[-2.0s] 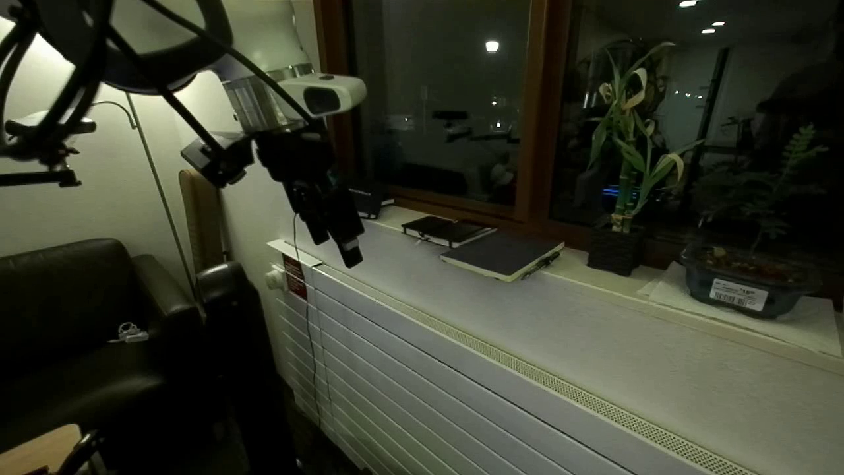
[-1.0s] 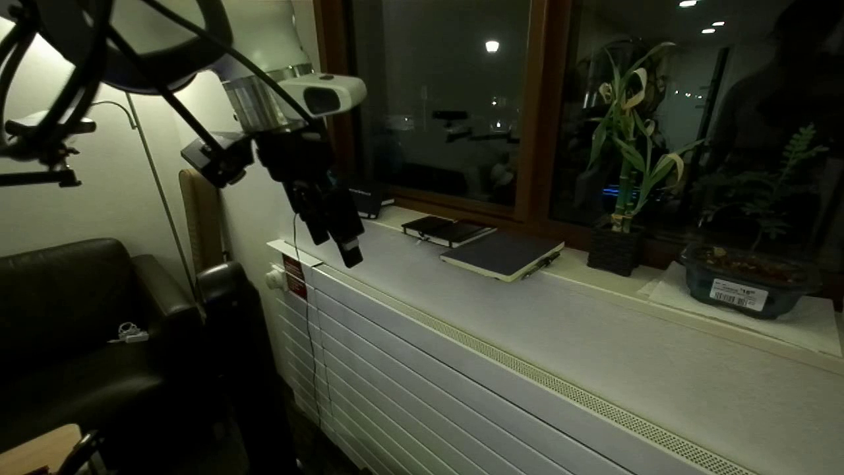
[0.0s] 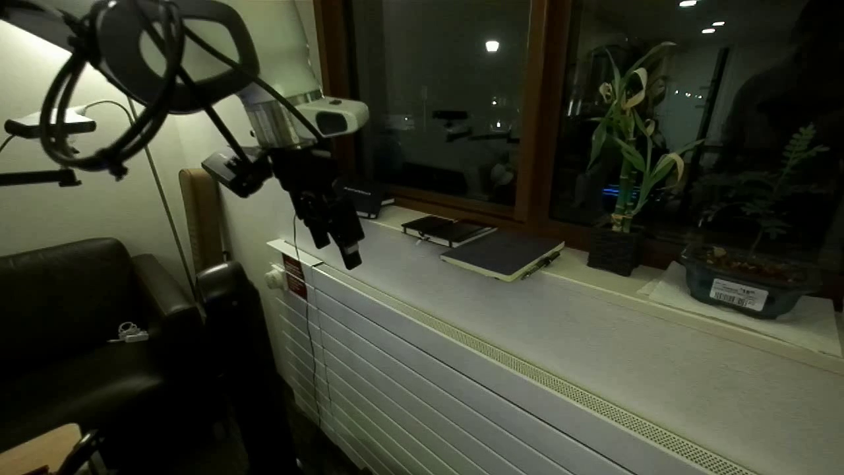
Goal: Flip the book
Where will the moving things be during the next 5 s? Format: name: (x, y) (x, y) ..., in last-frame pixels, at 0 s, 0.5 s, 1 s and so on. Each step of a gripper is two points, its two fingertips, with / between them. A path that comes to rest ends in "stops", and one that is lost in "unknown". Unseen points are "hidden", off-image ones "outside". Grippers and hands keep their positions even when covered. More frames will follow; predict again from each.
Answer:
gripper: (353, 267)/(326, 249) (359, 267)/(330, 254) (363, 236)/(327, 236) (375, 233)/(338, 244) (369, 224)/(337, 247) (370, 205)/(341, 233) (351, 206)/(323, 234) (326, 186)/(302, 214) (342, 194)/(320, 222) (353, 221)/(333, 247) (348, 210)/(330, 237)

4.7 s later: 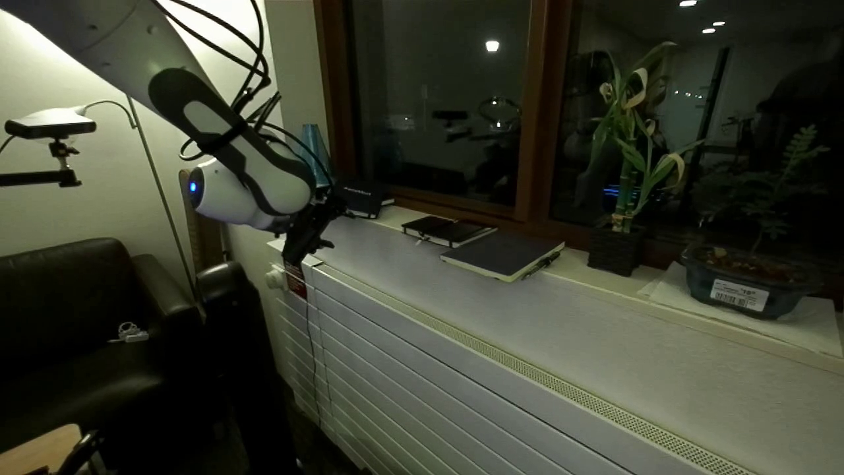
gripper: (352, 217)/(333, 244) (349, 210)/(331, 236) (359, 219)/(349, 234) (359, 228)/(358, 229) (363, 229)/(363, 229) (367, 226)/(363, 230) (365, 202)/(350, 218) (361, 193)/(340, 217) (364, 193)/(345, 216) (367, 209)/(357, 219) (369, 207)/(365, 211)

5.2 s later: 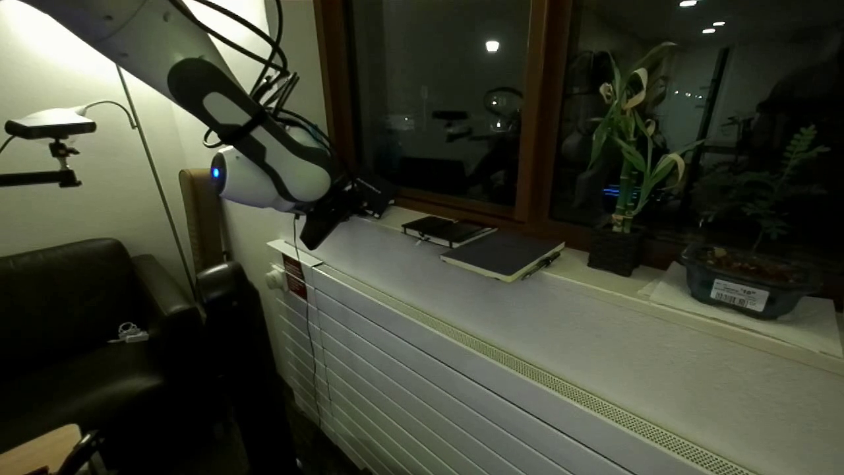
dark blue notebook: (361, 195) (363, 192) (369, 189) (373, 189) (369, 198) (375, 212) (378, 220) stops
gripper: (370, 207)/(366, 211) (368, 210)/(363, 213) (372, 196)/(366, 198) (351, 212)/(344, 212) (351, 244)/(346, 241) (374, 237)/(369, 233) (383, 222)/(378, 218) (398, 205)/(387, 198) (413, 147)/(385, 144) (393, 107)/(361, 119) (347, 85)/(321, 109)

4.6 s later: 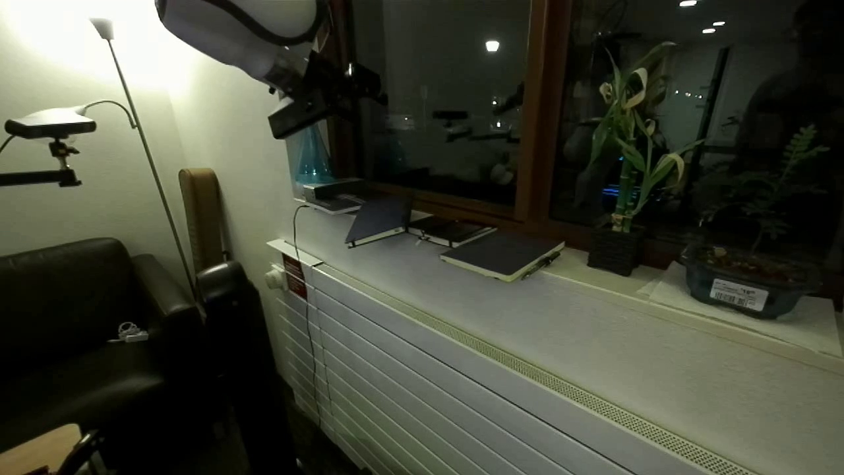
gripper: (385, 102)/(354, 117) (336, 81)/(311, 108) (277, 67)/(261, 101) (251, 84)/(239, 125) (253, 117)/(241, 159) (264, 162)/(237, 196) stops

